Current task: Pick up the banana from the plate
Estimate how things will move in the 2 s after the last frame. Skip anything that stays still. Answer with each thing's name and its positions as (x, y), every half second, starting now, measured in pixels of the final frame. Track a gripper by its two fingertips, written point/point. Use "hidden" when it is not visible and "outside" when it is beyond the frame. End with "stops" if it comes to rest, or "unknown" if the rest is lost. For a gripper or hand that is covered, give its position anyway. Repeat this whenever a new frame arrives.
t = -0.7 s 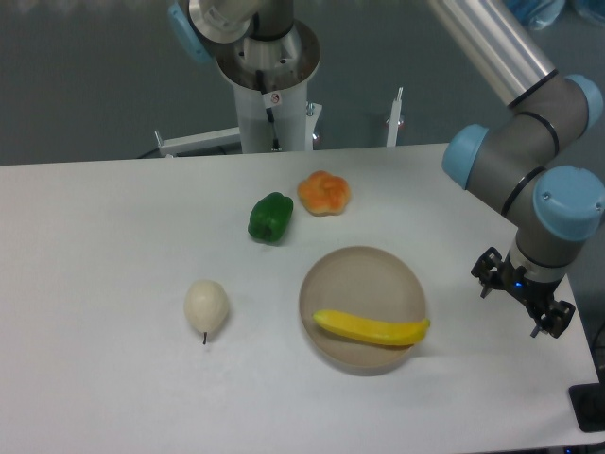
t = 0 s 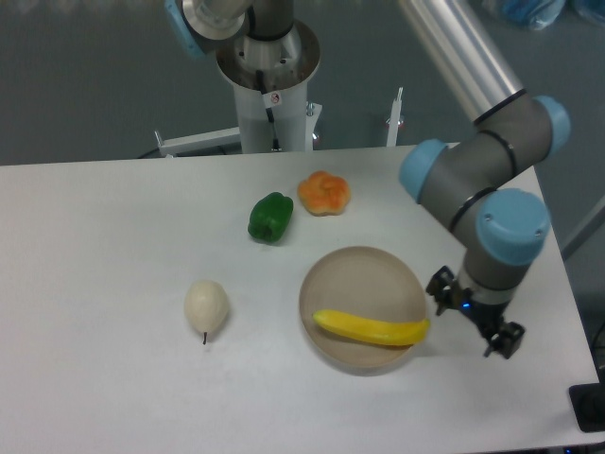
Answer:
yellow banana: (371, 329) (371, 329) (371, 329) (388, 328) (406, 328)
black robot gripper: (438, 313)/(487, 355) (402, 310)/(442, 354) (366, 307)/(397, 353) (384, 312)/(408, 346) (401, 316)/(419, 340)

